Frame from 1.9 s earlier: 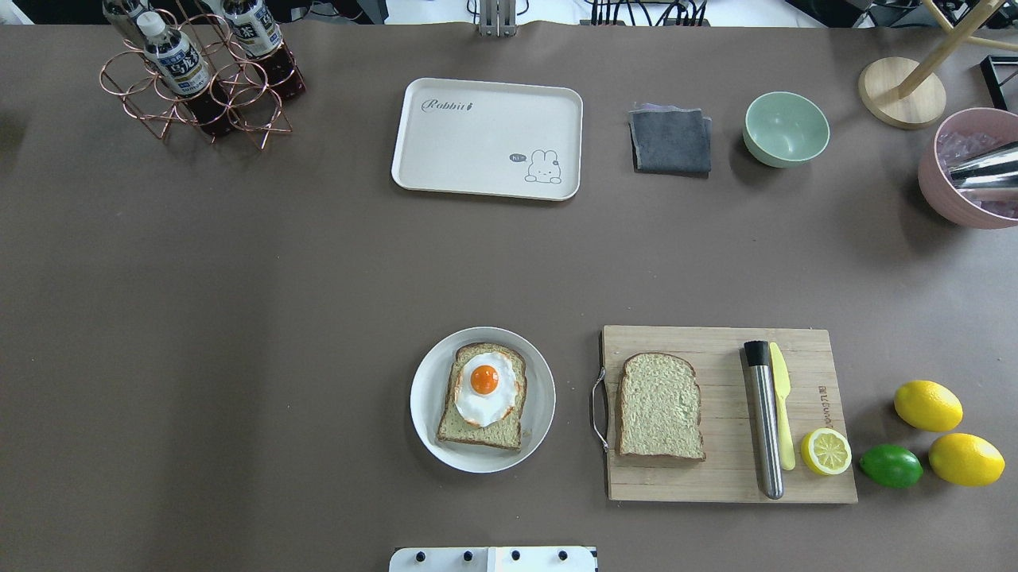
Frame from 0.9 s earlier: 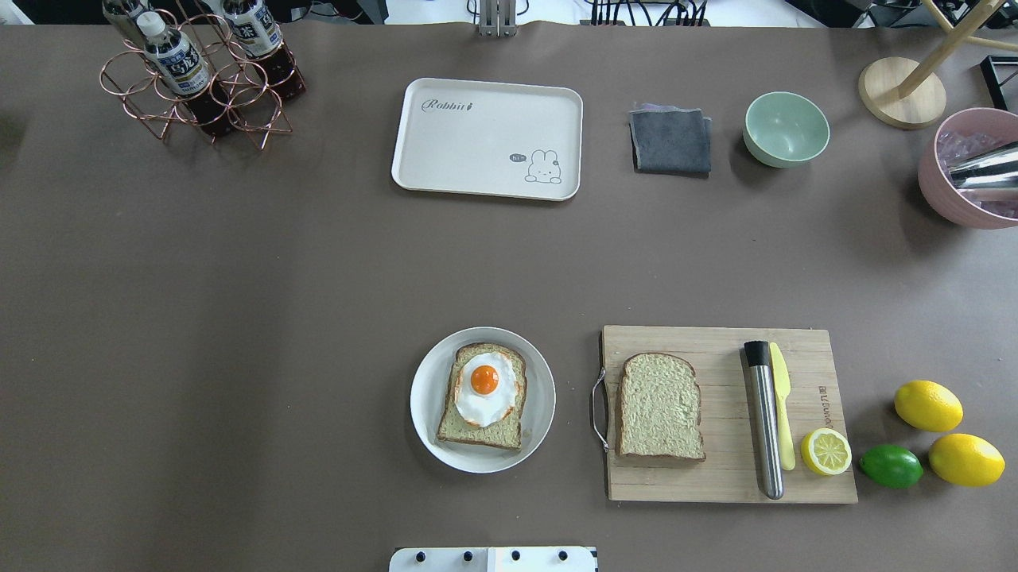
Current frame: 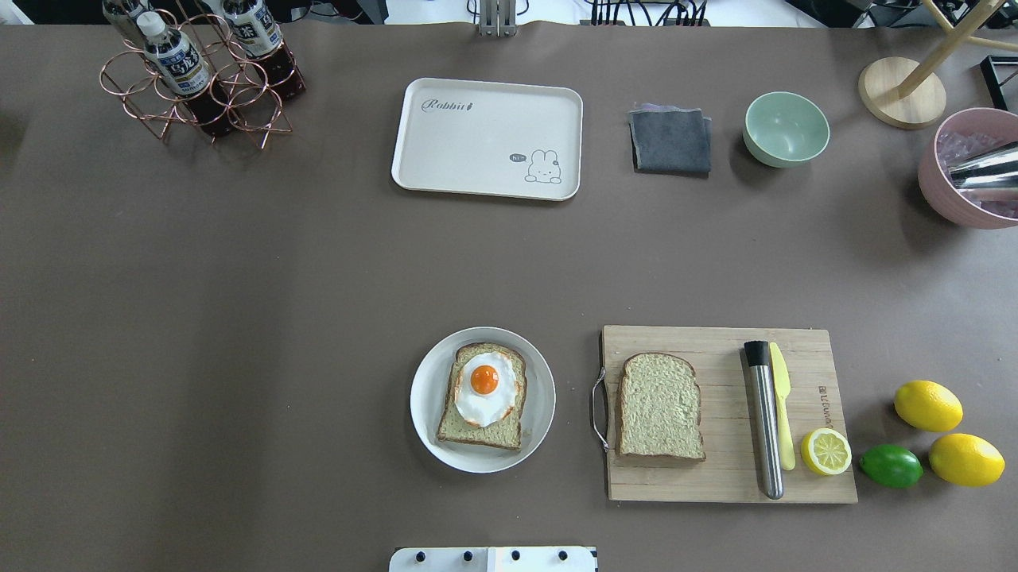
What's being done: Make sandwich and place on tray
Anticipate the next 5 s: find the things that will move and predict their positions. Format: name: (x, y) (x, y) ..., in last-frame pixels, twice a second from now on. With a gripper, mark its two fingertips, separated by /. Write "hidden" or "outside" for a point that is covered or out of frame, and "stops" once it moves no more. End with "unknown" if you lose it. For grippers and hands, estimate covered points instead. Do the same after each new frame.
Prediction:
robot's right gripper: outside outside outside outside outside (957, 292)/(1013, 280) (784, 322)/(838, 319) (684, 365)/(736, 365) (668, 402)/(712, 403) (670, 407)/(709, 408) (675, 409)/(707, 410)

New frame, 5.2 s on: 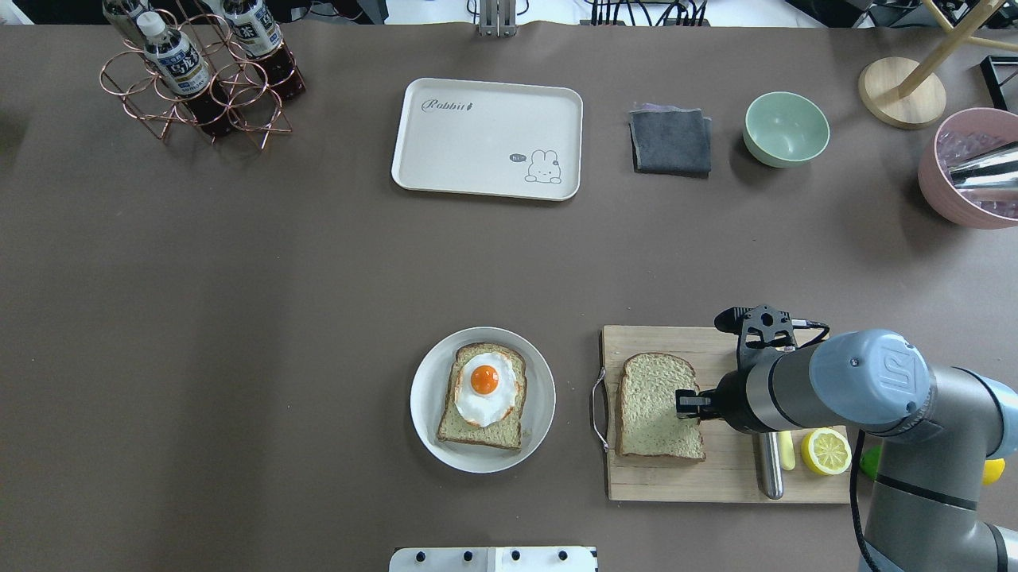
plain bread slice: (660, 407) (658, 405) (617, 388) (560, 369) (521, 376) (482, 384) (478, 388) stops
robot's right gripper: (681, 409)/(705, 411) (688, 410)/(694, 410) (663, 379)/(666, 379) (595, 371)/(598, 372) (531, 396)/(534, 396) (513, 387)/(516, 388) (512, 384)/(515, 385) (511, 395)/(515, 396) (503, 396)/(524, 401) (502, 373)/(555, 387) (581, 333)/(641, 345)

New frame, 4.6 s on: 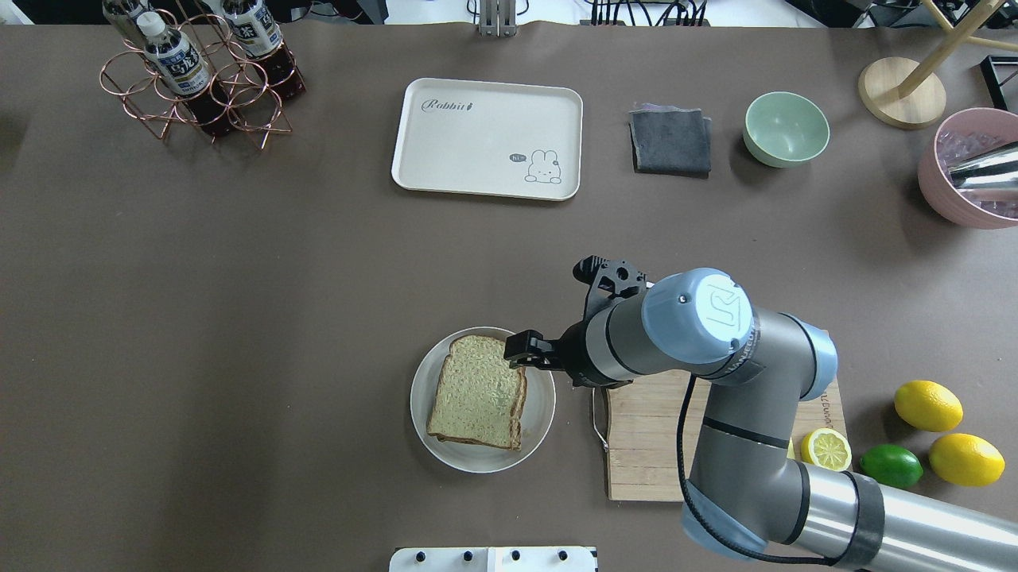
robot's left gripper: outside outside outside (49, 312)/(112, 313) (210, 348)/(272, 346) (320, 374)/(383, 371) (356, 398)/(416, 398) (370, 398)/(425, 397) (378, 400)/(430, 399) (391, 402)/(433, 401) (405, 404)/(423, 403)
robot's right gripper: (518, 361)/(576, 376) (612, 324)/(673, 335) (735, 296)/(797, 297) (876, 284)/(939, 278) (967, 294)/outside (980, 298)/outside (985, 304)/outside stops

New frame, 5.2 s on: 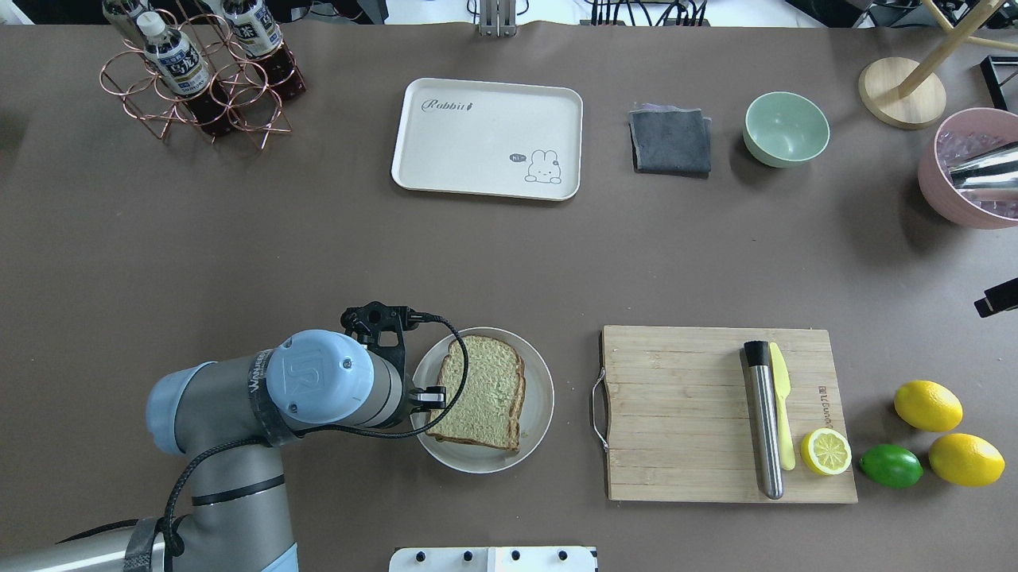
plain bread slice: (477, 392) (481, 394) (485, 367) (484, 322) (490, 236) (491, 166) (488, 136) (485, 127) stops
round white plate: (482, 400) (485, 402) (488, 373) (487, 330) (492, 246) (492, 179) (488, 149) (485, 140) stops
bread slice with fried egg: (482, 397) (484, 399) (488, 371) (487, 327) (492, 243) (492, 174) (488, 145) (485, 136) stops
robot's left gripper: (408, 405)/(422, 404) (419, 403)/(421, 403) (421, 376)/(423, 376) (419, 334)/(421, 333) (429, 260)/(431, 259) (431, 189)/(432, 188) (429, 153)/(431, 153) (426, 140)/(428, 140) (425, 140)/(427, 139) (409, 139)/(445, 129) (316, 145)/(374, 139)

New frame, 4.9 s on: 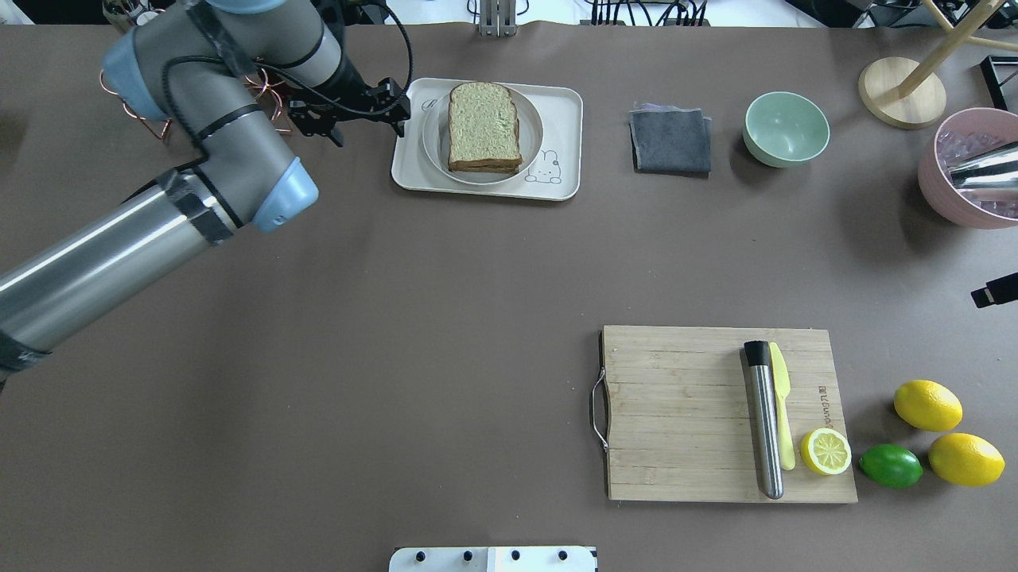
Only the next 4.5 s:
robot's left gripper: (336, 143)/(392, 136) (128, 176)/(197, 186) outside outside outside outside outside outside outside outside
robot's right gripper: (983, 299)/outside (989, 299)/outside (1002, 303)/outside outside outside outside stops

